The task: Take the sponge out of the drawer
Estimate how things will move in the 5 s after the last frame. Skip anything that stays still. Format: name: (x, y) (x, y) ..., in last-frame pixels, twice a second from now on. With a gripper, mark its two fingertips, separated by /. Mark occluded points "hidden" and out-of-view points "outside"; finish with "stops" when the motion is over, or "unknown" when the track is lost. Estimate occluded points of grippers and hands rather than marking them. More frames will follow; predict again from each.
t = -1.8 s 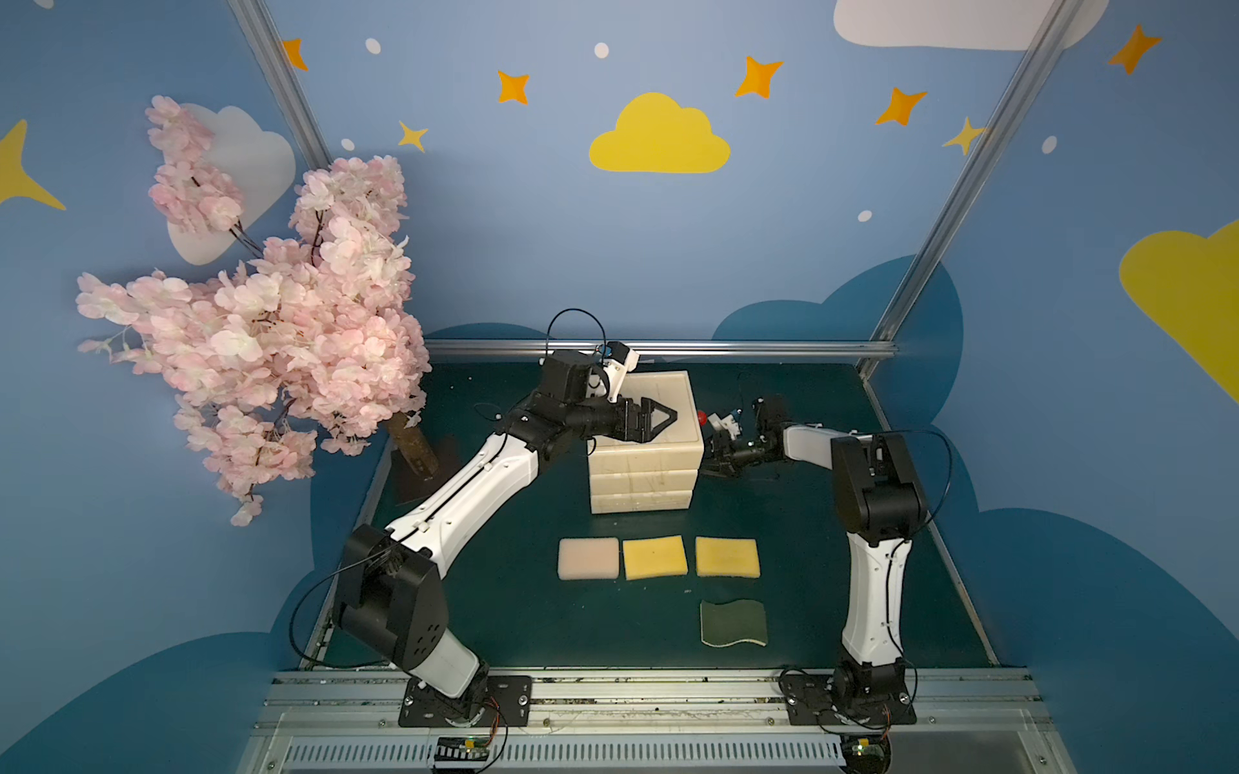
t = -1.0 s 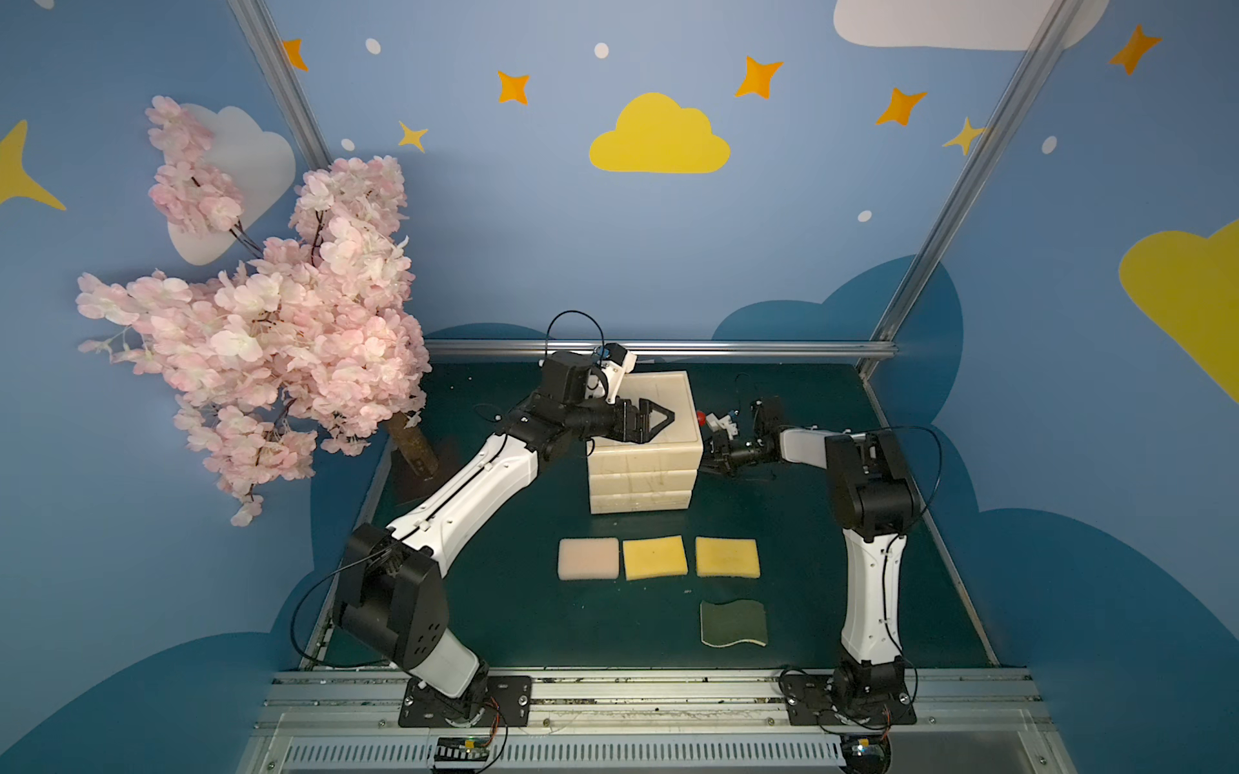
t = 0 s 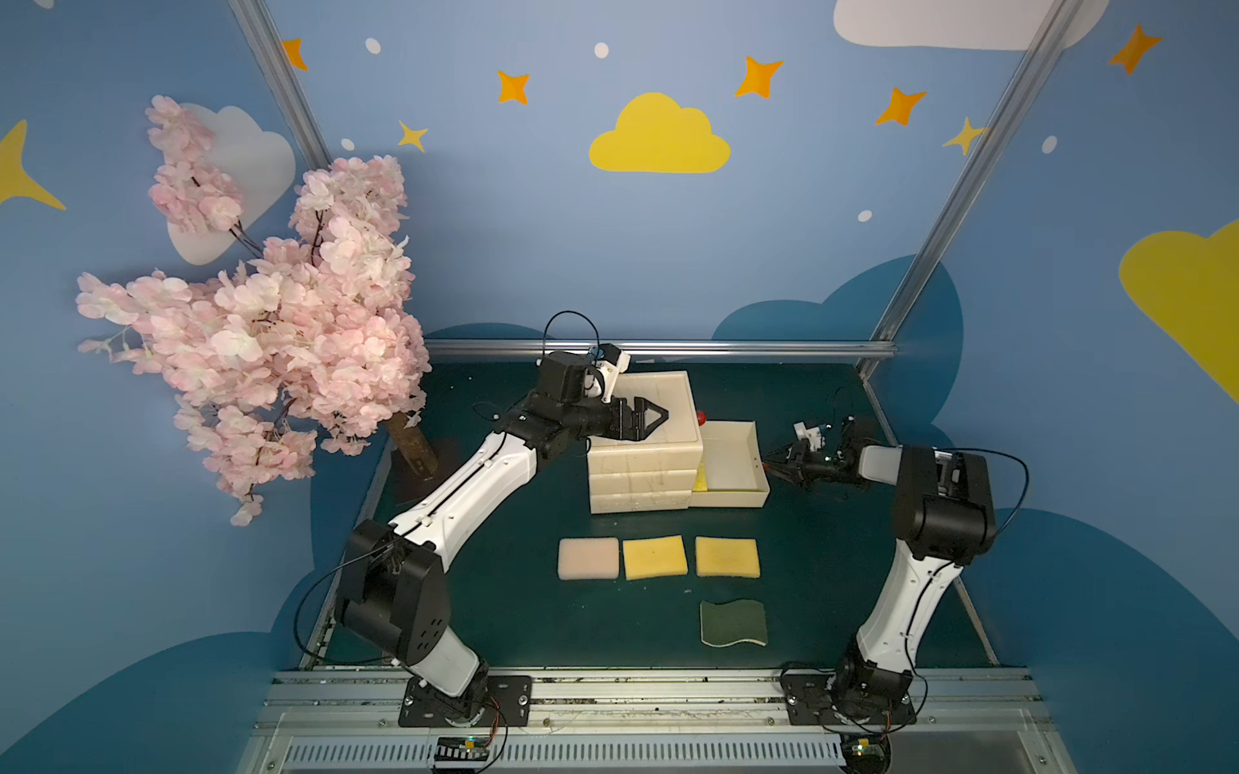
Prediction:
bright yellow porous sponge: (691, 470) (691, 470) (691, 470) (691, 470) (696, 470) (751, 422) (726, 425) (706, 451) (697, 455) (684, 461) (657, 500)
left gripper: (670, 416)/(668, 412) (670, 416)/(668, 412) (668, 419)/(666, 415) (666, 421)/(665, 417) (666, 422)/(664, 418) (662, 418)/(660, 414) (671, 425)/(669, 420) (677, 446)/(675, 438) (675, 442)/(674, 437) (665, 444)/(665, 440) (634, 490)/(634, 486)
right gripper: (765, 466)/(765, 461) (788, 439)/(788, 425) (735, 451)/(737, 442) (703, 464)/(704, 454) (700, 465)/(700, 458) (760, 416)/(760, 410) (734, 414)/(734, 410) (705, 438)/(705, 432) (696, 442)/(697, 435) (699, 433)/(698, 422) (730, 422)/(721, 398)

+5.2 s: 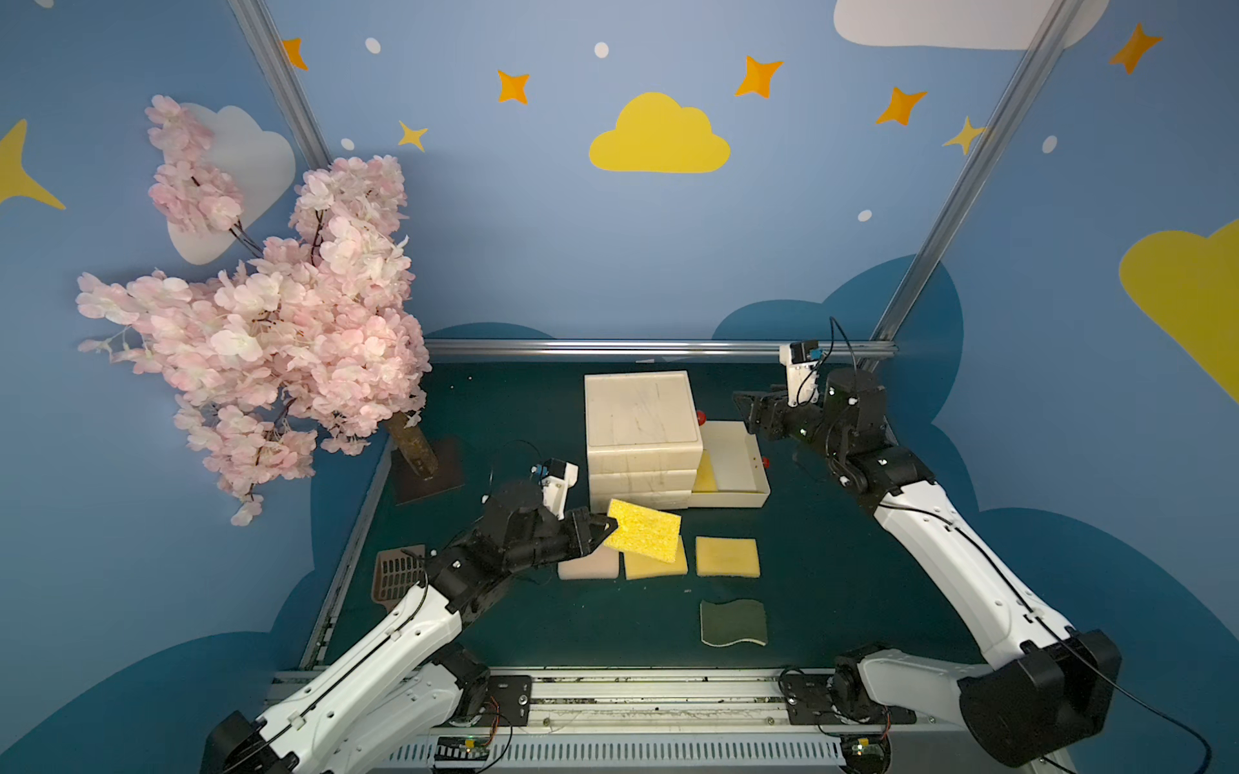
bright yellow porous sponge: (643, 530) (647, 598) (652, 617) (654, 614) (668, 613) stops
left gripper: (618, 524)/(618, 521) (625, 590)/(625, 586) (631, 611)/(631, 608) (633, 610)/(633, 606) (645, 608)/(645, 604) (639, 613)/(639, 609) (641, 613)/(638, 605) (641, 579)/(643, 555) (638, 530)/(648, 488) (624, 502)/(638, 460) (614, 482)/(633, 439)
right gripper: (747, 426)/(736, 393) (755, 435)/(743, 401) (761, 441)/(747, 404) (763, 441)/(749, 404) (765, 441)/(751, 404) (765, 439)/(751, 402) (765, 439)/(751, 402) (757, 438)/(746, 405) (742, 441)/(736, 413) (718, 458)/(717, 437) (702, 469)/(703, 458)

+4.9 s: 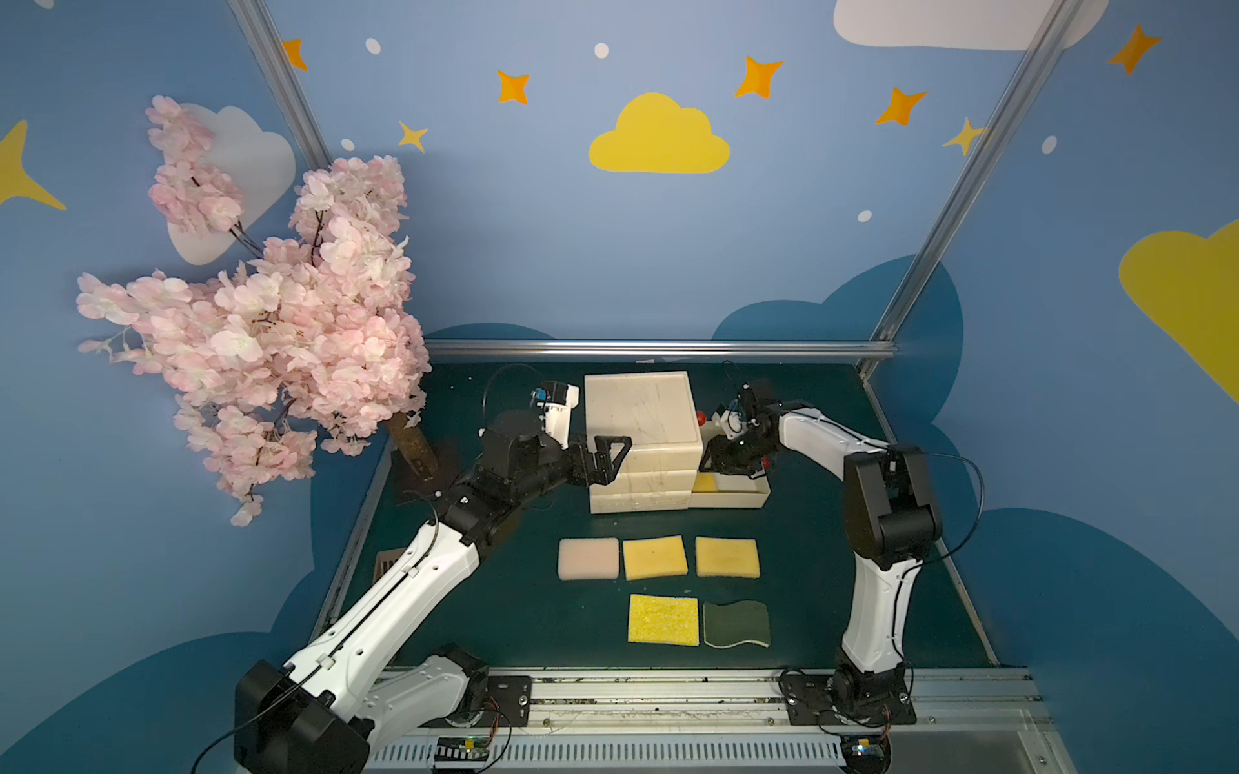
golden yellow smooth sponge: (699, 468) (703, 464) (715, 450) (714, 443) (702, 443) (690, 443) (686, 452) (679, 460) (667, 462) (633, 504) (597, 553)
left gripper: (614, 482)/(631, 439) (615, 483)/(635, 440) (614, 486)/(635, 442) (626, 484)/(641, 446) (648, 476)/(651, 452) (670, 469)/(661, 458) (671, 459)/(667, 452) (665, 454)/(665, 448) (649, 456)/(649, 453) (616, 502)/(616, 498) (583, 551)/(583, 547)
right gripper: (701, 470)/(703, 455) (707, 463)/(707, 457) (721, 447)/(721, 441) (720, 438)/(720, 433) (706, 437)/(706, 431) (692, 435)/(692, 430) (687, 443)/(688, 437) (688, 445)/(688, 438) (704, 434)/(696, 423) (741, 421)/(727, 397) (747, 422)/(734, 393)

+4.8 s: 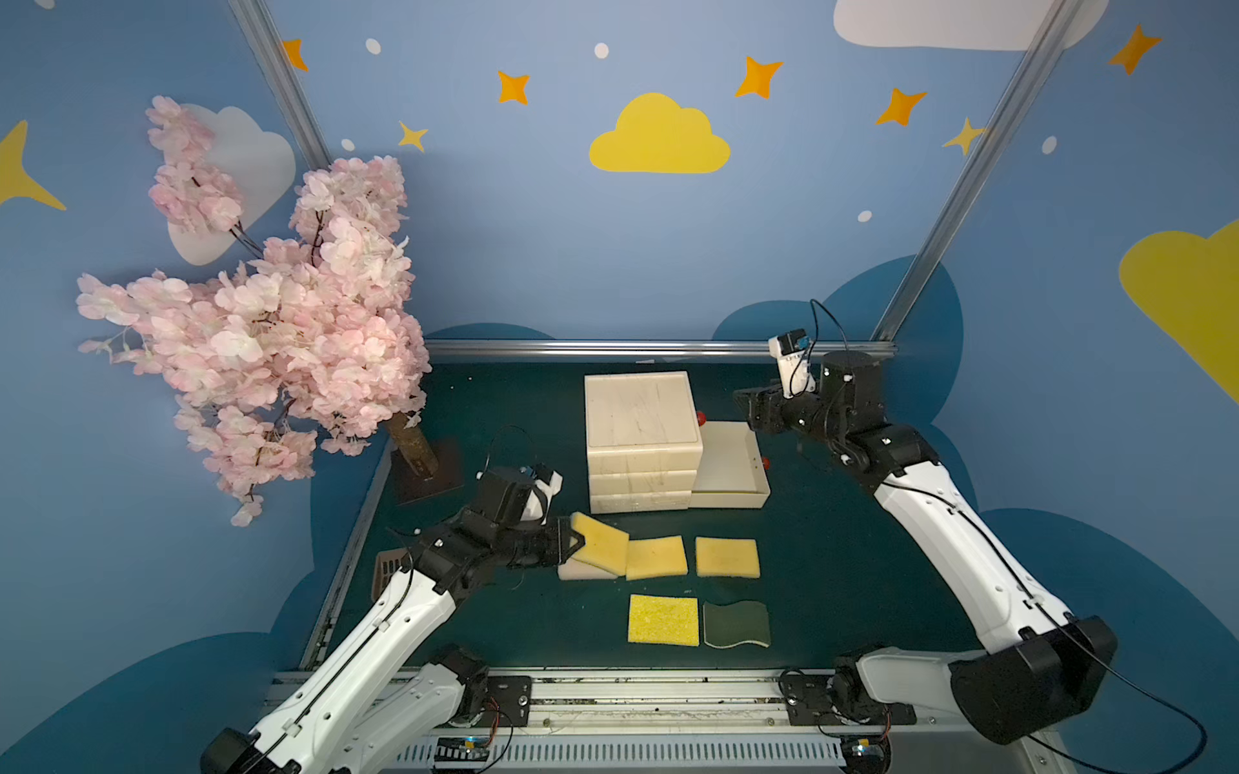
golden yellow smooth sponge: (598, 544) (594, 570) (590, 597) (590, 612) stops
left gripper: (585, 542)/(585, 538) (579, 569)/(579, 565) (573, 597)/(573, 593) (572, 610)/(572, 606) (573, 613)/(572, 610) (573, 615)/(570, 609) (578, 575)/(582, 557) (593, 508)/(595, 492) (610, 436)/(607, 427) (620, 420)/(618, 415) (623, 421)/(620, 416)
right gripper: (747, 422)/(734, 393) (747, 423)/(734, 393) (747, 423)/(734, 393) (747, 424)/(734, 393) (747, 424)/(734, 393) (748, 424)/(735, 393) (752, 422)/(740, 393) (766, 438)/(762, 417) (783, 458)/(787, 447) (766, 470)/(771, 459) (736, 471)/(739, 460)

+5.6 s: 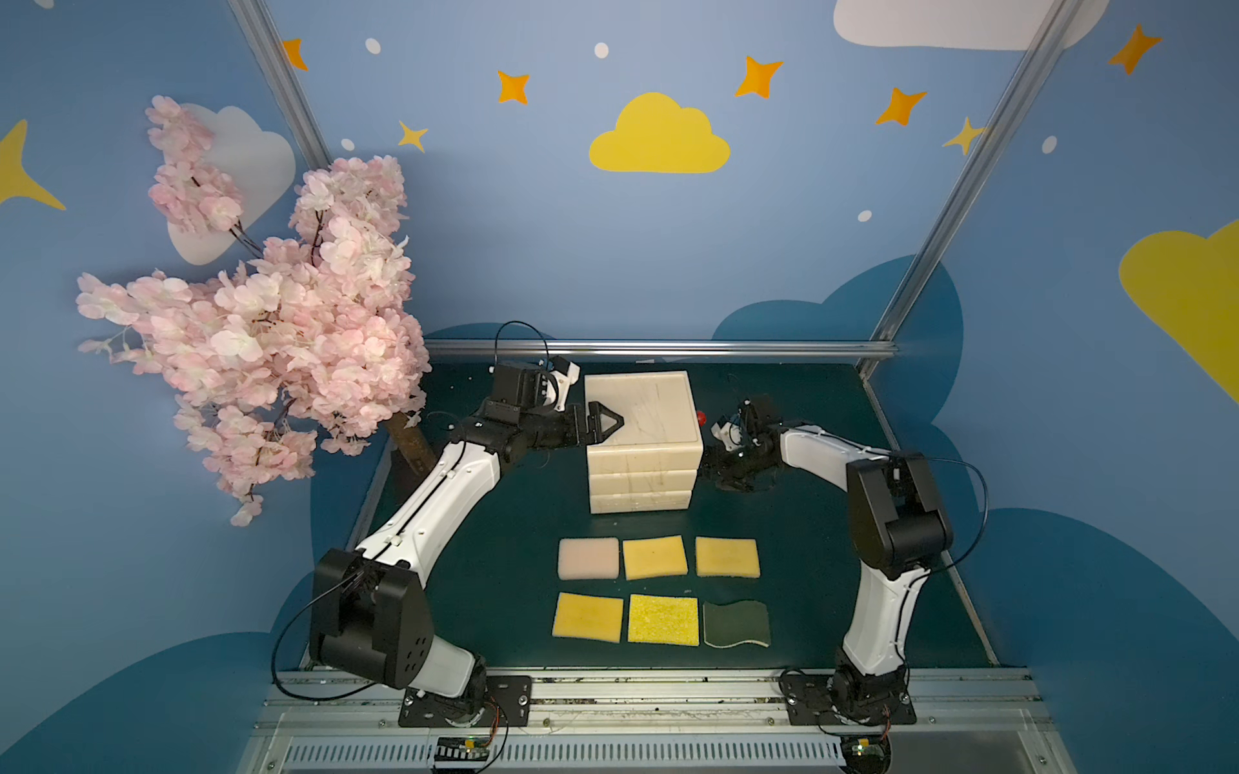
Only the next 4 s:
left gripper: (625, 422)/(621, 418) (622, 420)/(618, 416) (603, 387)/(607, 377) (595, 390)/(601, 382) (537, 455)/(534, 428) (526, 492)/(522, 462) (528, 510)/(524, 484) stops
right gripper: (699, 472)/(701, 461) (700, 467)/(702, 456) (726, 434)/(731, 424) (766, 429)/(770, 416) (813, 473)/(826, 445) (820, 488)/(834, 457) (806, 498)/(815, 471) (784, 501)/(784, 478) (786, 499)/(786, 472)

